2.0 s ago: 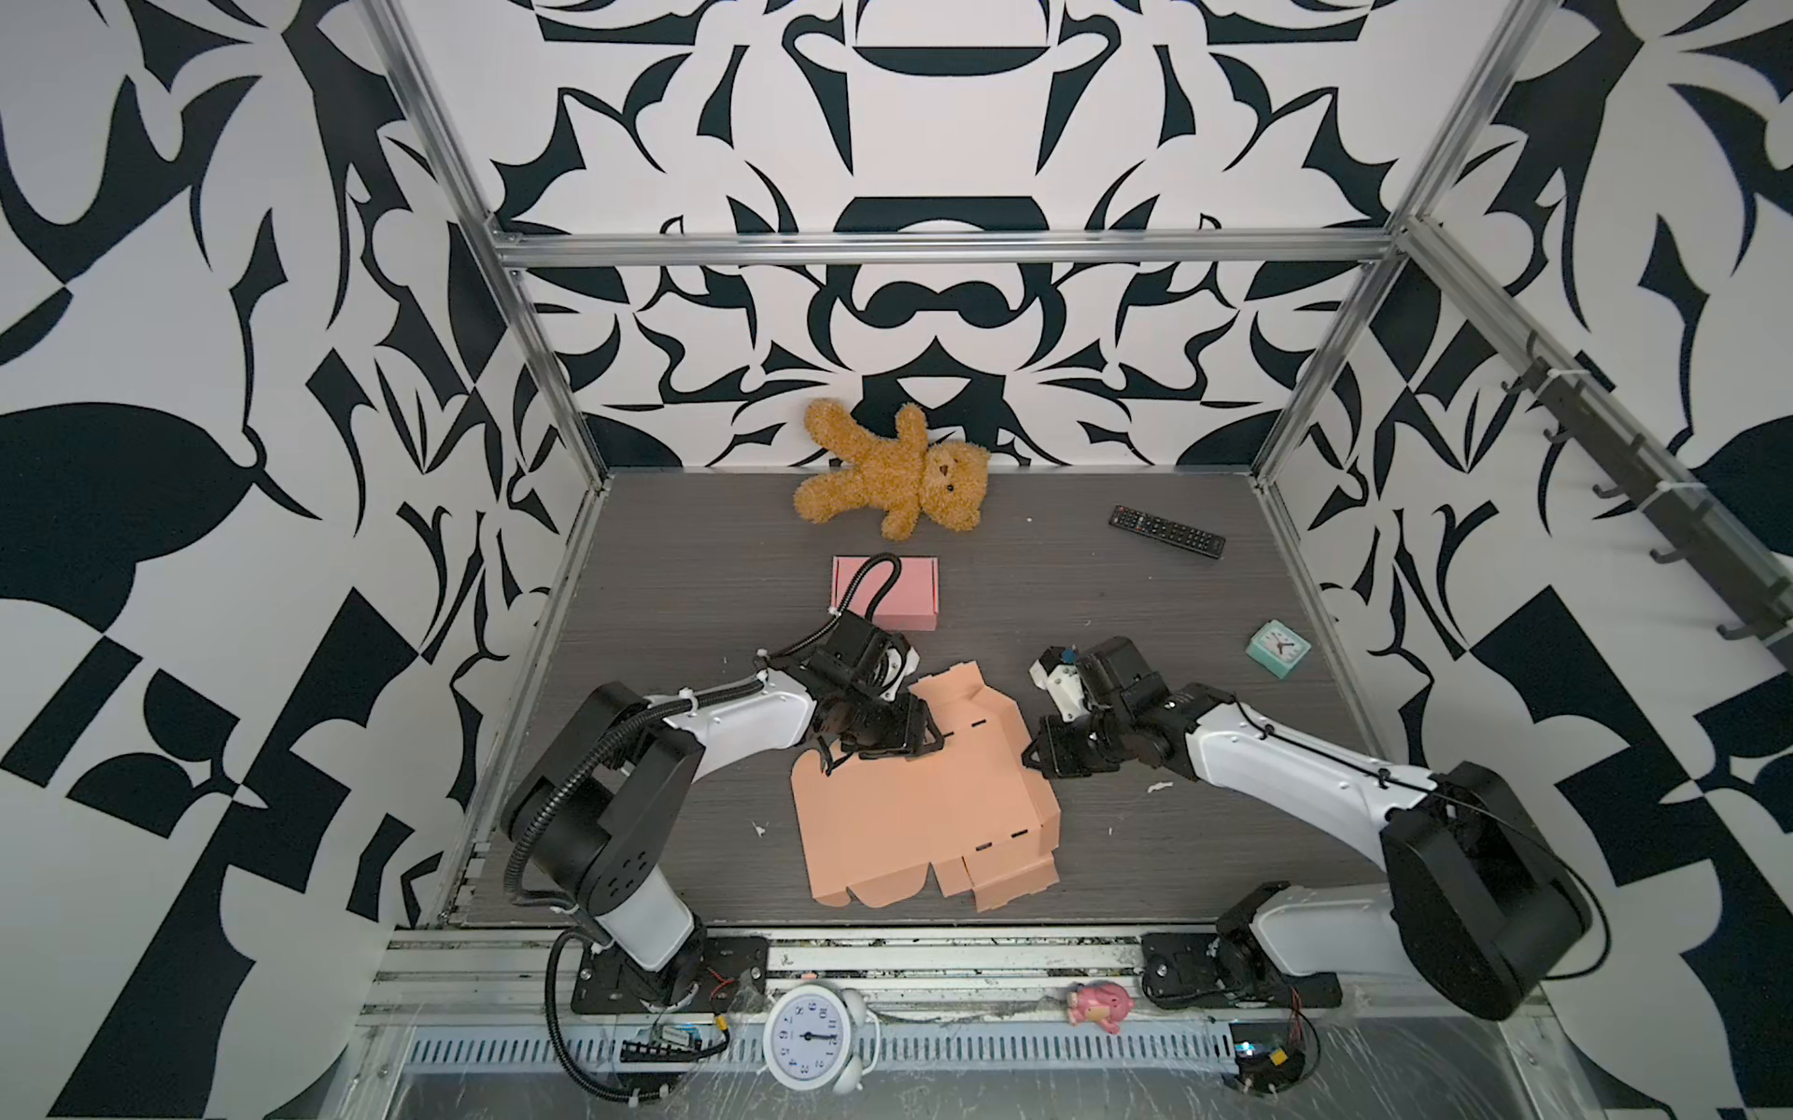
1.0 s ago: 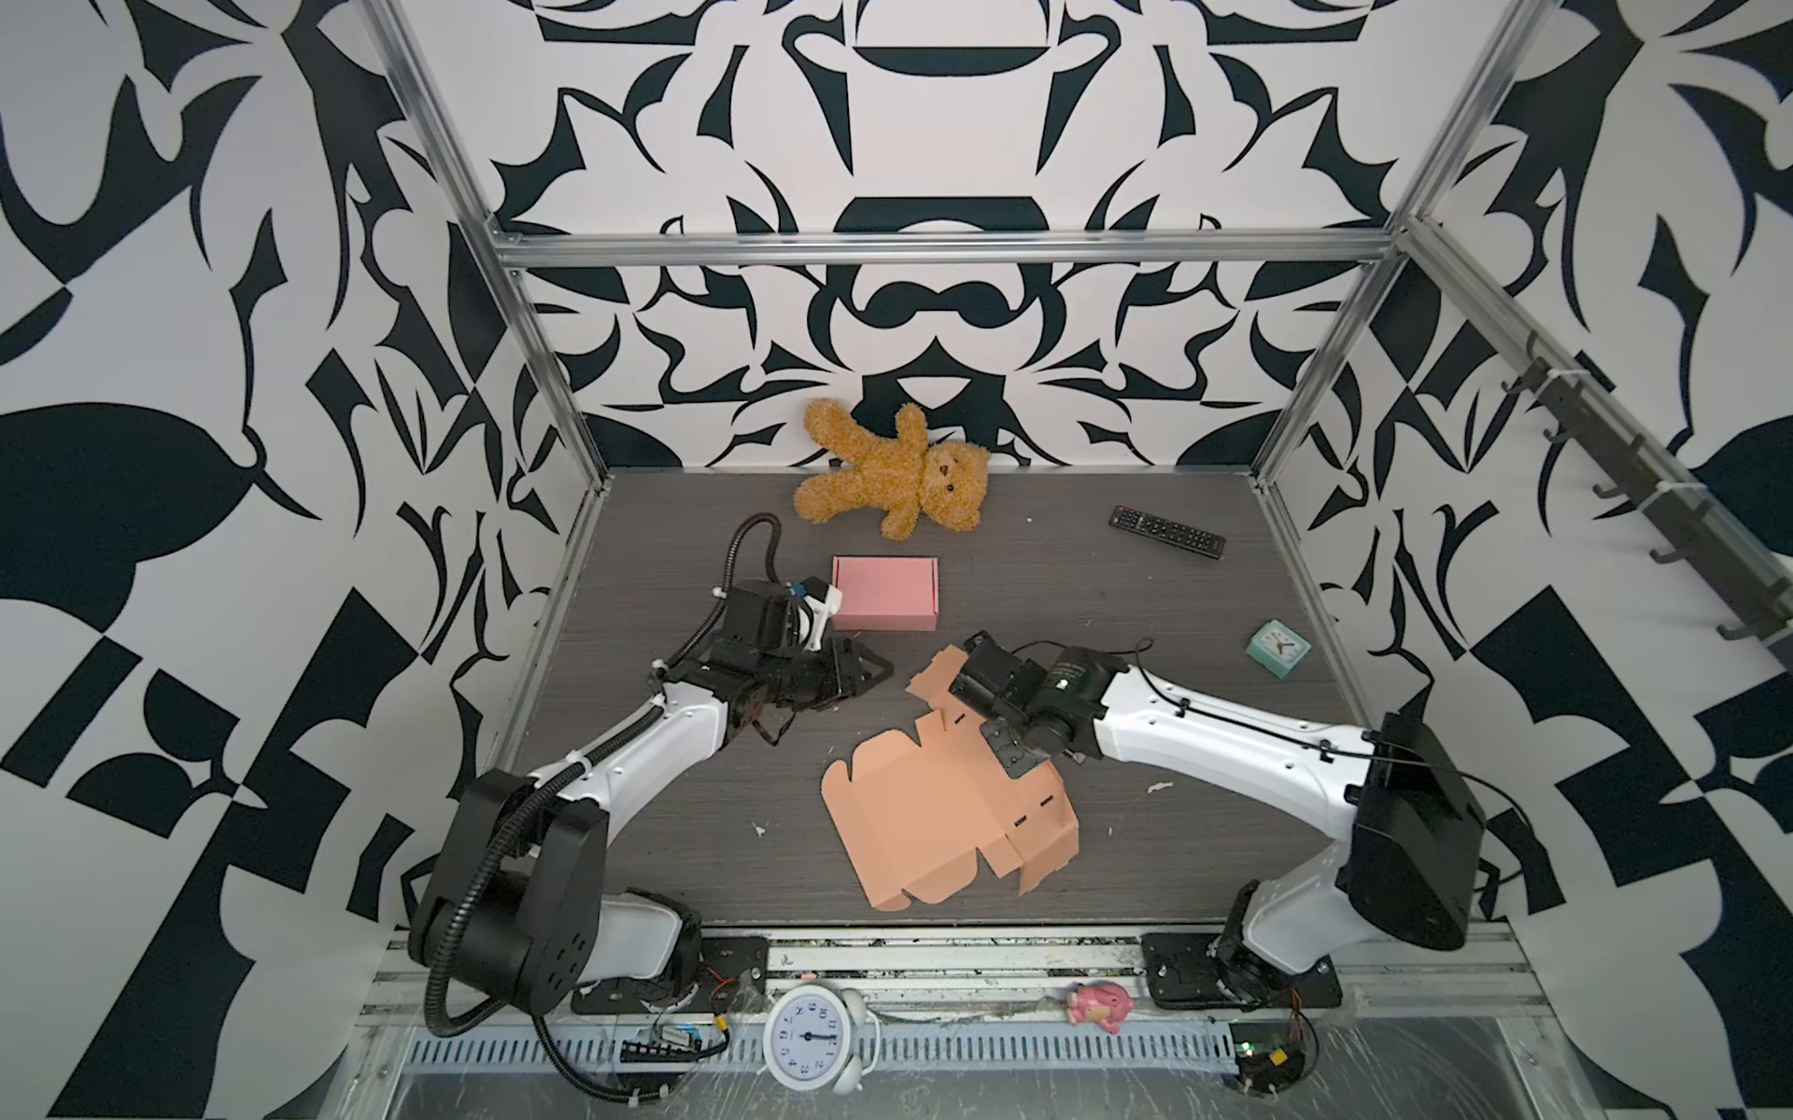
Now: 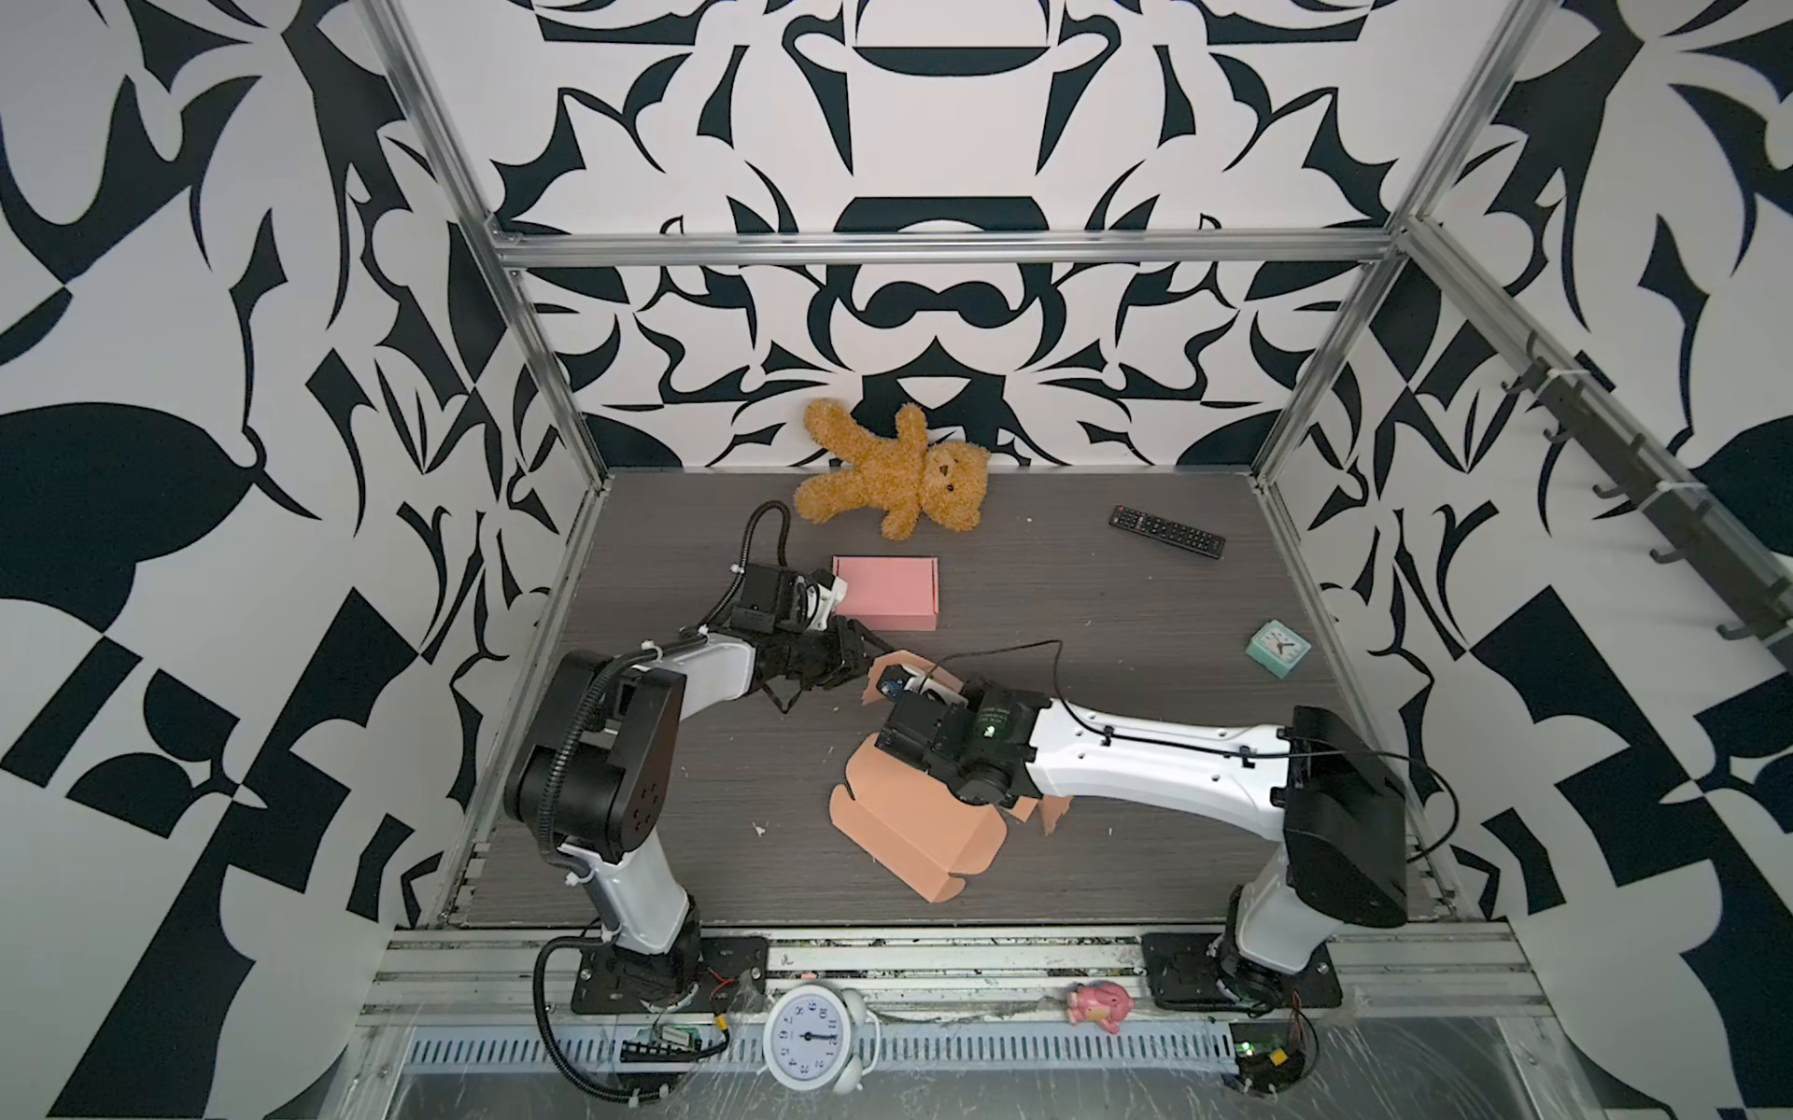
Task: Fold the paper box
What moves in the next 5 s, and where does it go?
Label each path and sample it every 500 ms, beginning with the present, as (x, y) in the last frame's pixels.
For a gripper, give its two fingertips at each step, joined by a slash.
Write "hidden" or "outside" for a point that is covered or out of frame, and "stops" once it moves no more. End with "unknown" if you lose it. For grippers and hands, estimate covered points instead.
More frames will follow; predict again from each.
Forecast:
salmon paper box blank: (941, 781) (938, 781) (944, 787) (952, 792) (955, 795) (958, 797) (961, 801) (964, 806) (961, 812) stops
robot's left gripper: (874, 662)/(891, 652) (879, 681)/(896, 671) (879, 700)/(896, 691) (870, 735)/(890, 729) (883, 738)/(906, 739) (884, 740)/(912, 747) (893, 727)/(919, 737) (890, 739)/(916, 750) stops
robot's right gripper: (979, 700)/(979, 700) (972, 694)/(972, 694) (969, 696)/(969, 696) (968, 700)/(969, 700) (966, 703)/(966, 703) (964, 705)/(964, 705) (965, 709)/(965, 709) (960, 720)/(960, 720) (953, 729)/(953, 729) stops

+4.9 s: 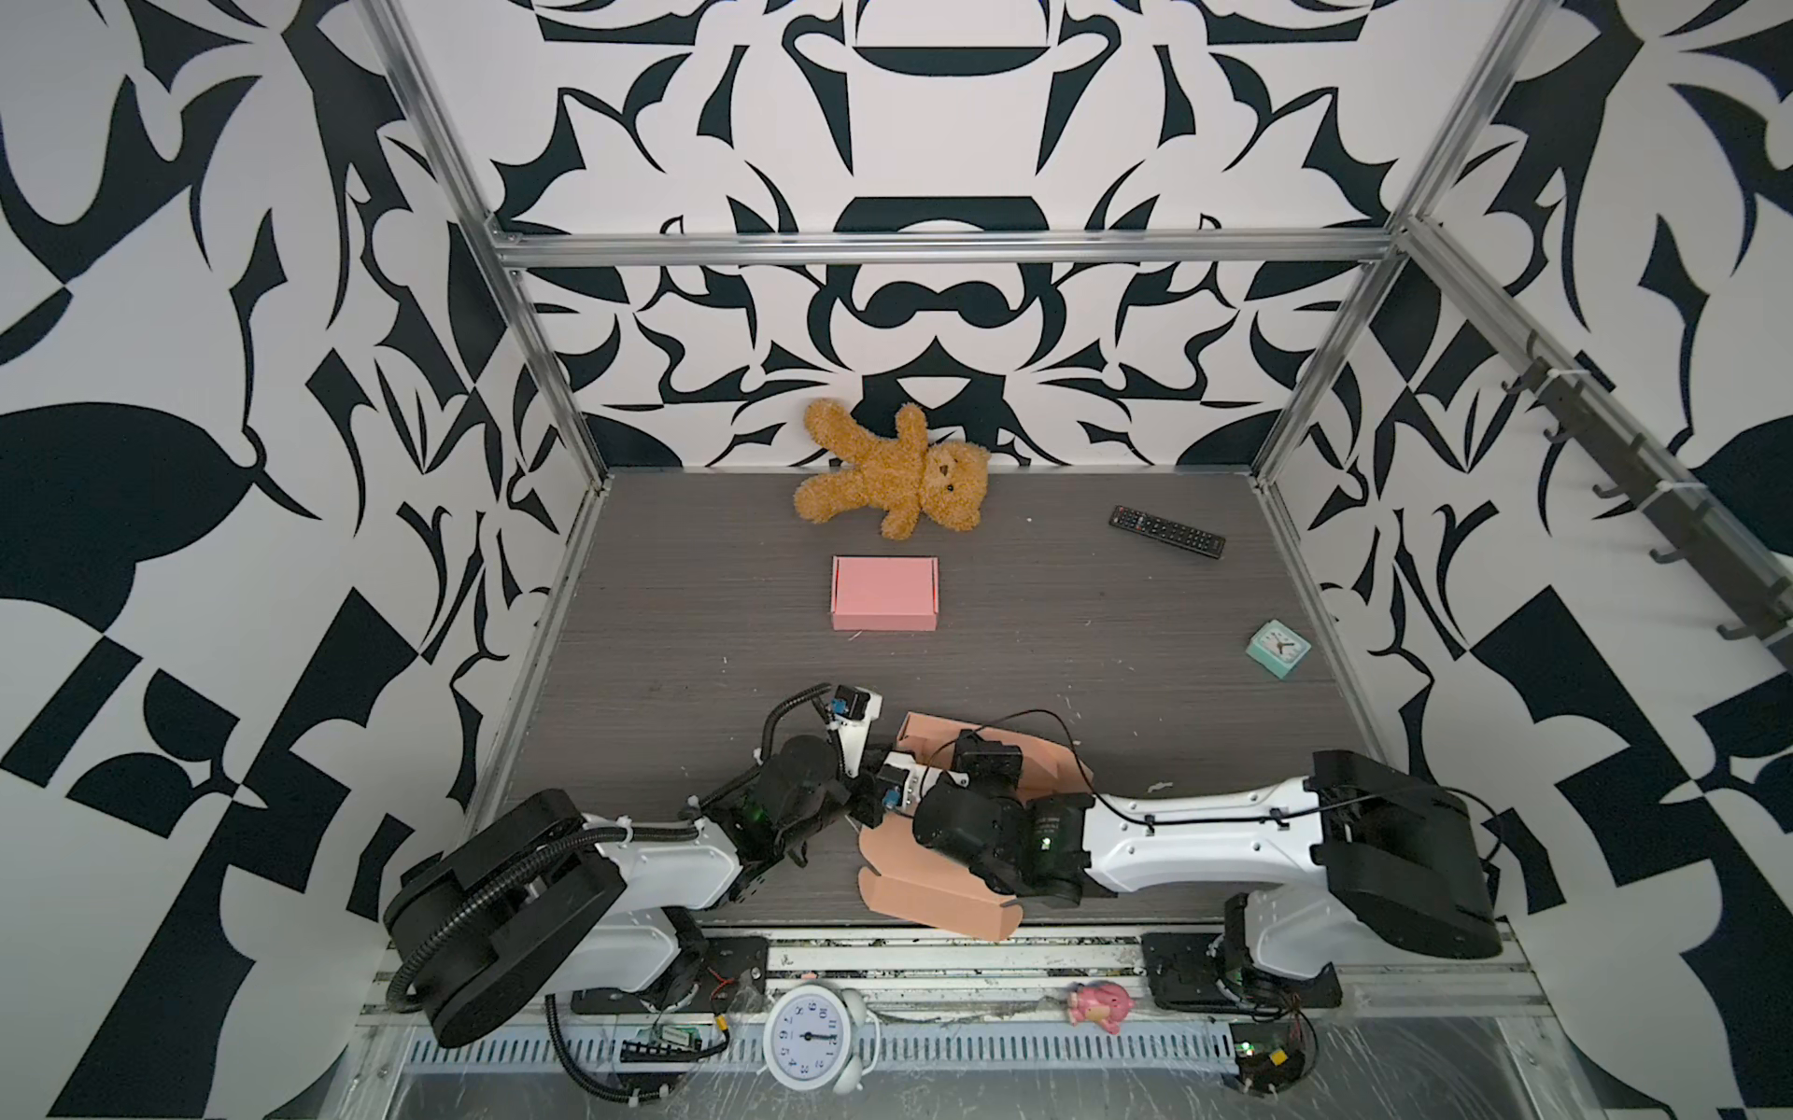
robot's left gripper: (892, 746)/(913, 756) (895, 747)/(912, 756) (896, 740)/(910, 749) (914, 722)/(927, 731) (945, 697)/(956, 706) (942, 690)/(953, 698) (922, 710)/(933, 717) stops
robot's right gripper: (964, 736)/(964, 736) (950, 755)/(952, 749) (943, 774)/(957, 739) (962, 705)/(995, 681) (976, 696)/(1008, 687) (964, 692)/(989, 687) (956, 702)/(977, 699) (944, 723)/(966, 720) stops

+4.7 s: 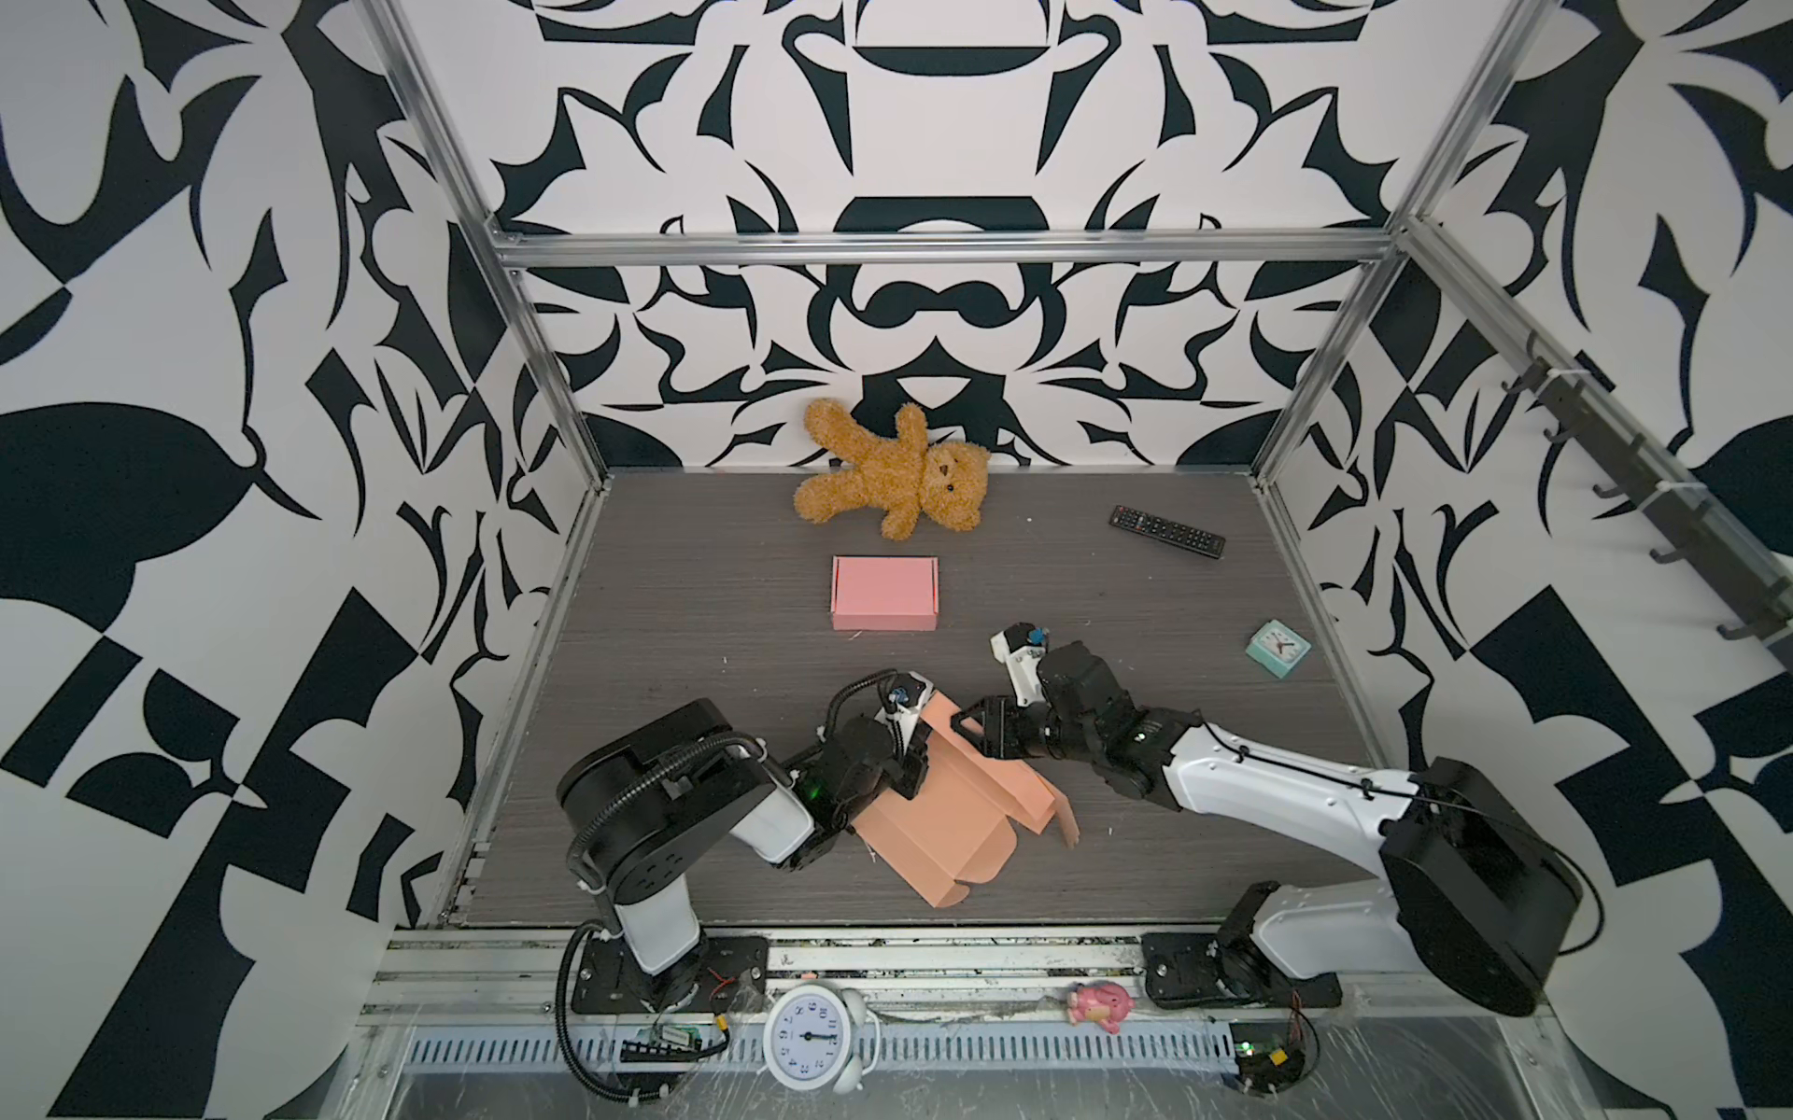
salmon paper box blank: (952, 795) (955, 794) (958, 793) (961, 792) (955, 771) (946, 748) (933, 726) stops
robot's left gripper: (919, 714)/(930, 721) (926, 715)/(933, 719) (927, 705)/(935, 710) (931, 709)/(936, 712) (913, 694)/(918, 696) (884, 694)/(889, 695) (865, 677)/(871, 677) stops
robot's right gripper: (953, 723)/(974, 723) (955, 721)/(976, 720) (959, 722)/(980, 721) (963, 720)/(985, 719) (1009, 679)/(1038, 672) (1029, 679)/(1054, 669) (1026, 678)/(1043, 671) (1027, 668)/(1041, 664) (1018, 654)/(1030, 650) (994, 657)/(1005, 654) (980, 656)/(991, 653)

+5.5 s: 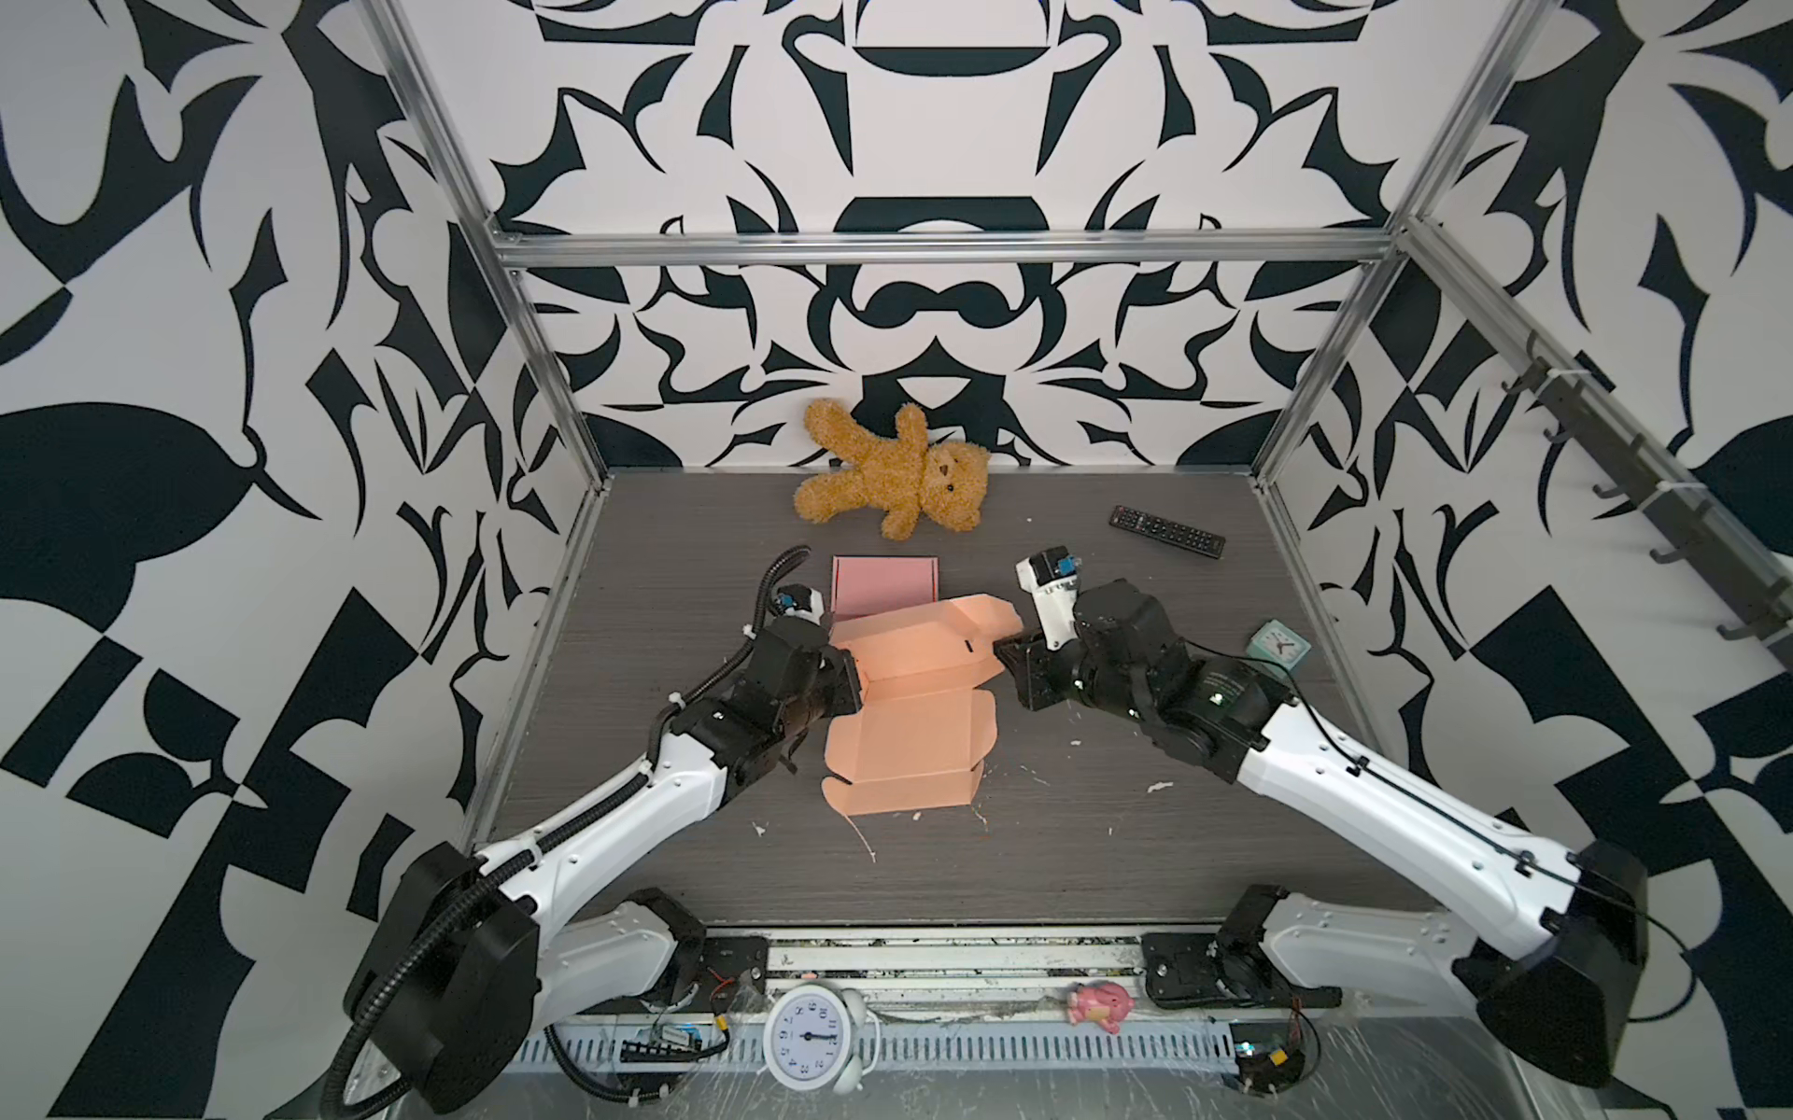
salmon paper box blank: (913, 706) (906, 704) (907, 710) (906, 708) (902, 706) (888, 711) (885, 732) stops
robot's left gripper: (846, 663)/(851, 662) (835, 663)/(840, 662) (841, 668)/(846, 667) (840, 668)/(846, 667) (831, 664)/(837, 663) (818, 670)/(824, 669) (828, 689)/(834, 688) stops
robot's right gripper: (994, 647)/(1001, 645) (1002, 682)/(1002, 682) (985, 669)/(985, 669) (964, 665)/(964, 665) (978, 670)/(988, 666) (1021, 645)/(1039, 638) (978, 674)/(996, 665) (963, 685)/(978, 673) (944, 696)/(962, 678) (942, 705)/(965, 679) (948, 712)/(967, 678)

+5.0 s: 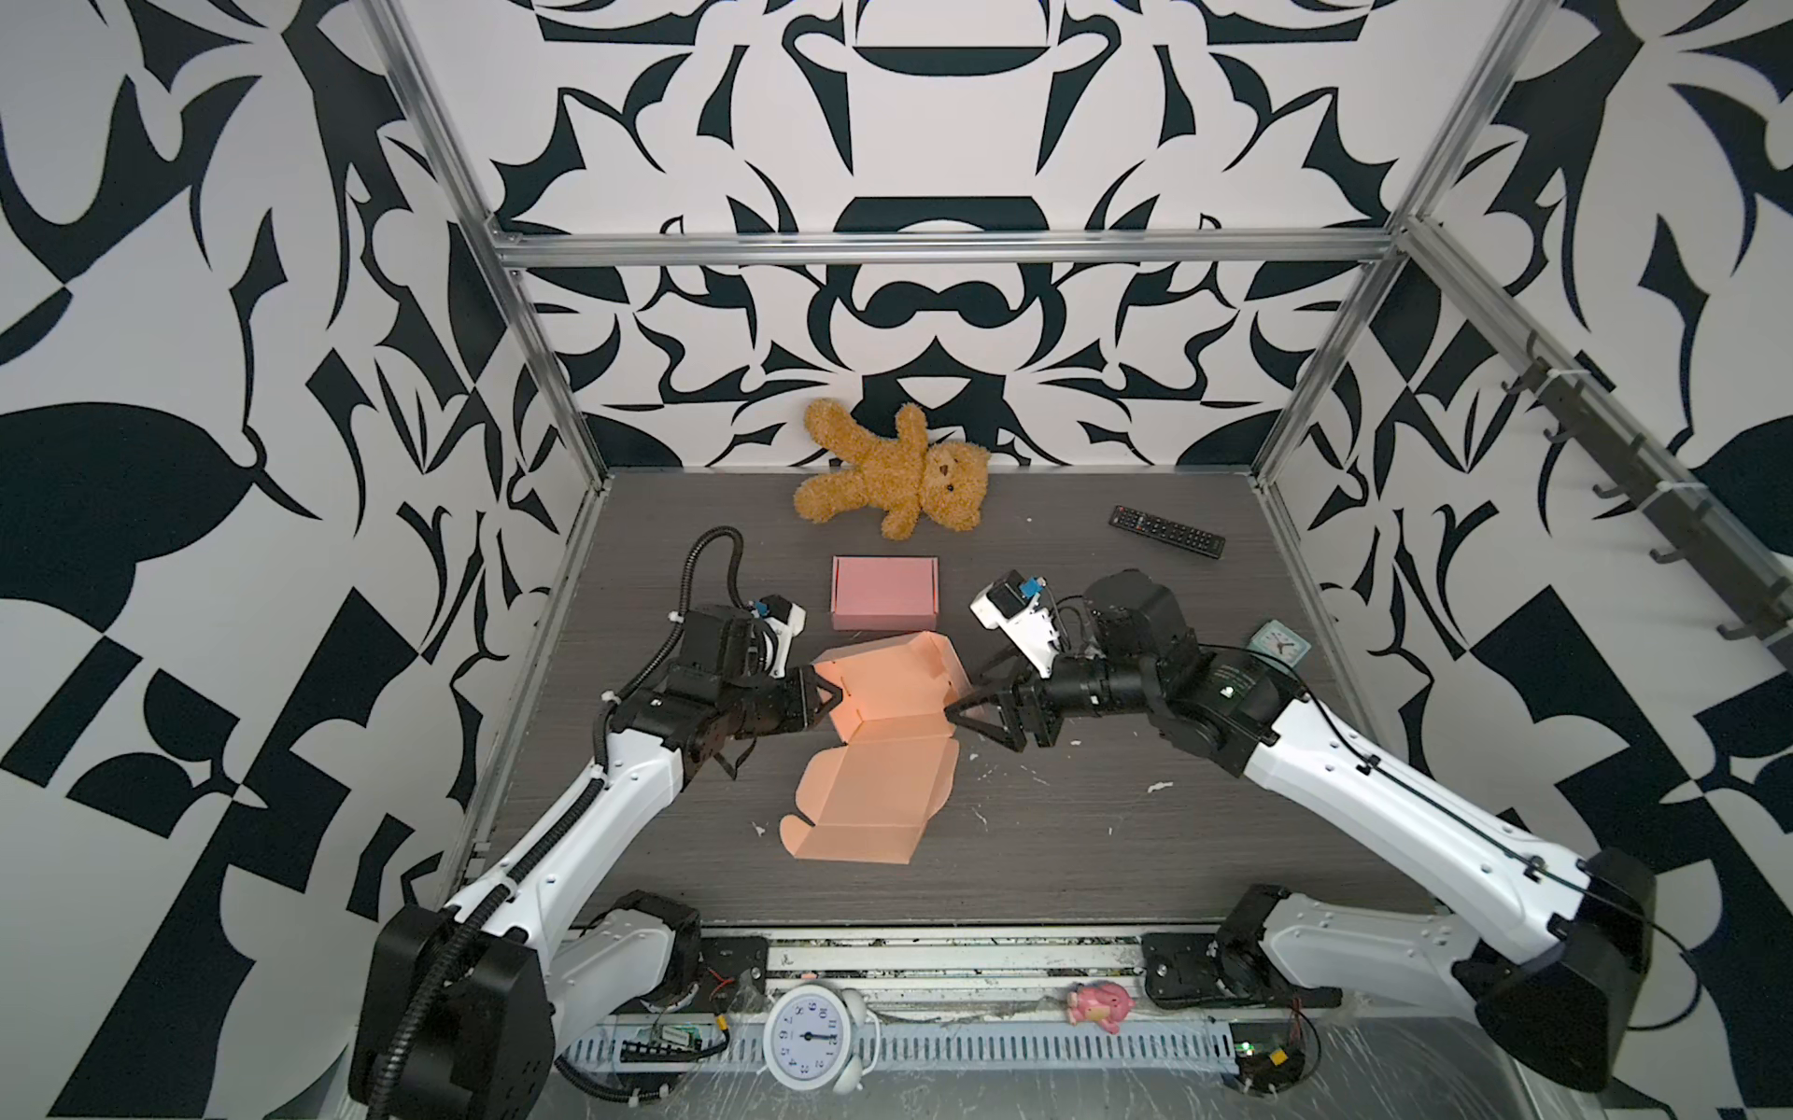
robot's right gripper: (948, 712)/(967, 678) (971, 710)/(988, 673) (979, 685)/(996, 661) (969, 693)/(984, 666) (953, 702)/(970, 677) (953, 697)/(974, 665) (932, 702)/(954, 667) (948, 691)/(968, 663) (935, 698)/(954, 671) stops

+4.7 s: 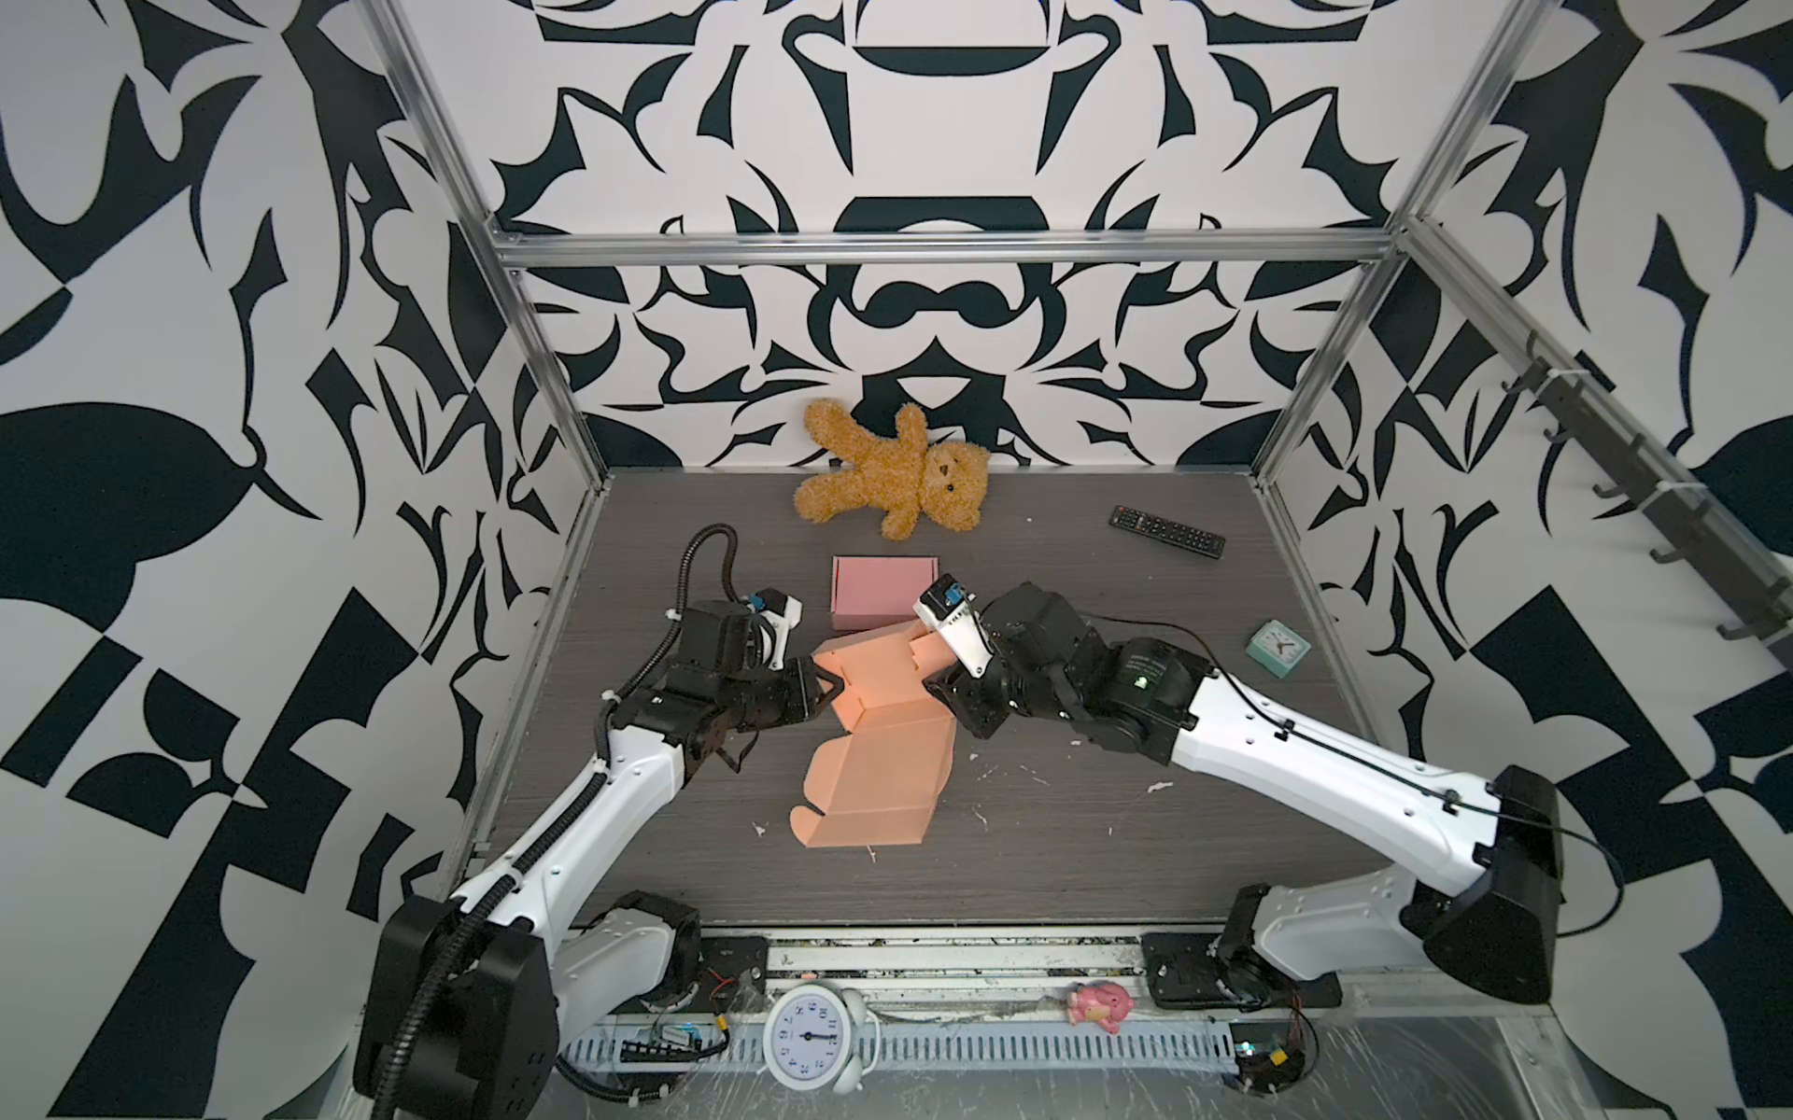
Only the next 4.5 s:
robot's right gripper: (926, 684)/(949, 660) (937, 697)/(967, 663) (941, 701)/(975, 660) (973, 681)/(1000, 651) (959, 684)/(977, 664) (958, 680)/(976, 664) (942, 676)/(958, 661) (919, 672)/(937, 657) (906, 668)/(927, 649) (908, 654)/(931, 633)

